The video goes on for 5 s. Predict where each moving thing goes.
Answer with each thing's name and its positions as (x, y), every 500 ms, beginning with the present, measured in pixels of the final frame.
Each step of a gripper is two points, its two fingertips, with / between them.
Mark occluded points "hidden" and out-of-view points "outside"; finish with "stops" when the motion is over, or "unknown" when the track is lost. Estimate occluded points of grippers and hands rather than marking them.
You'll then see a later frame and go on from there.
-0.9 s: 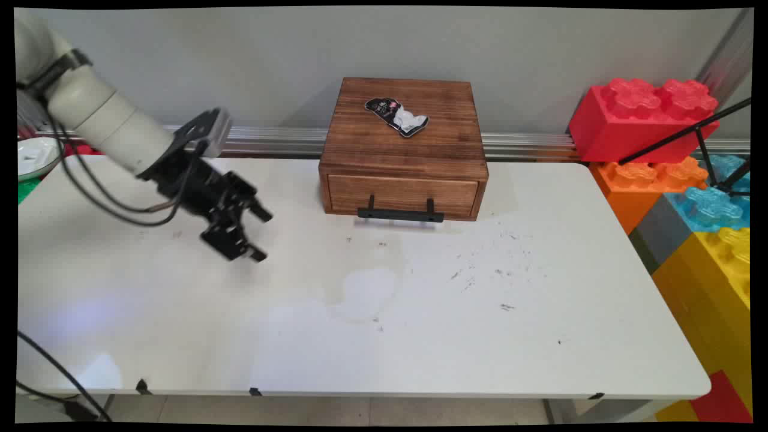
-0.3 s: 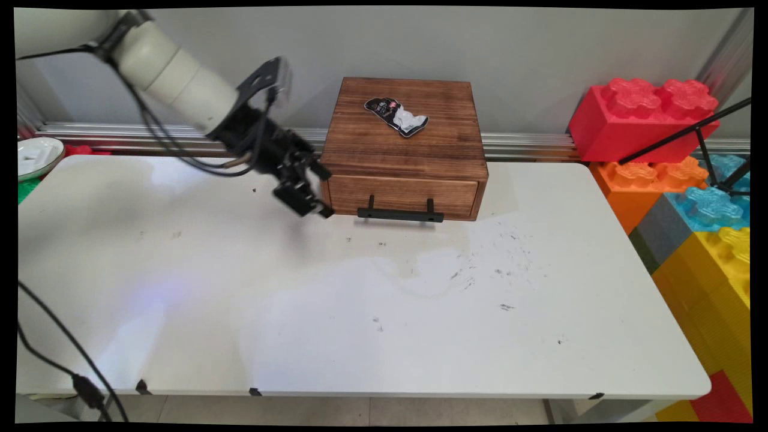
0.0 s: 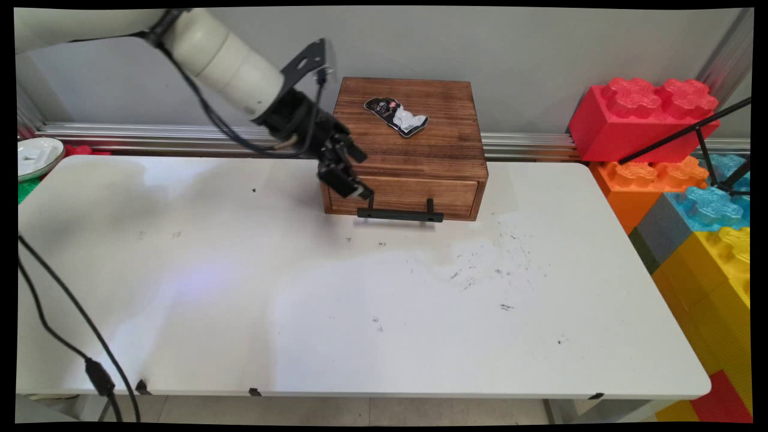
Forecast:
wooden drawer with black handle: (402, 192) (402, 192) (402, 192) (402, 192) (402, 192) (402, 192) (402, 194) (402, 197) (402, 204) (402, 213) (402, 223)
orange and black toy: hidden hidden hidden hidden hidden hidden hidden hidden hidden (408, 194) (407, 210)
black robot gripper: (364, 158)/(370, 196) (392, 155)/(399, 191) (398, 174)/(401, 211) (396, 187)/(397, 225) (394, 199)/(394, 239) (395, 207)/(395, 247) (395, 213)/(395, 253) (394, 221)/(394, 263) (394, 234)/(394, 278) (393, 251)/(394, 298) (392, 270)/(393, 320)

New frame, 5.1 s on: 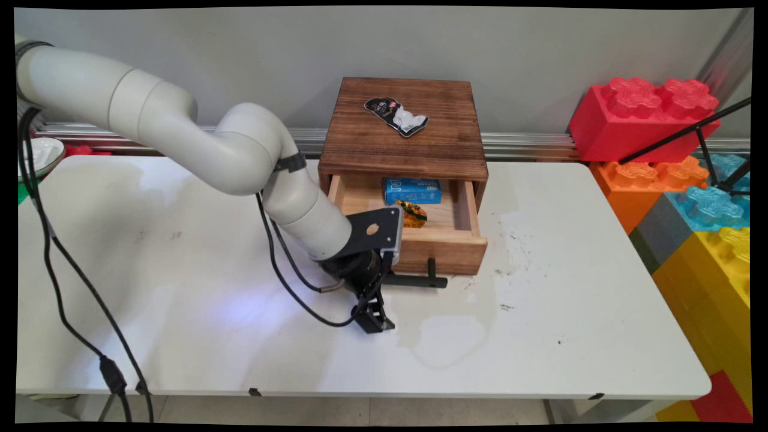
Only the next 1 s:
wooden drawer with black handle: (402, 226) (402, 237) (402, 249)
small blue box: (413, 191) (412, 204) (412, 218)
orange and black toy: (407, 215) (406, 232) (405, 249)
black robot gripper: (391, 275)/(392, 326) (388, 297)/(388, 352) (385, 319)/(384, 377)

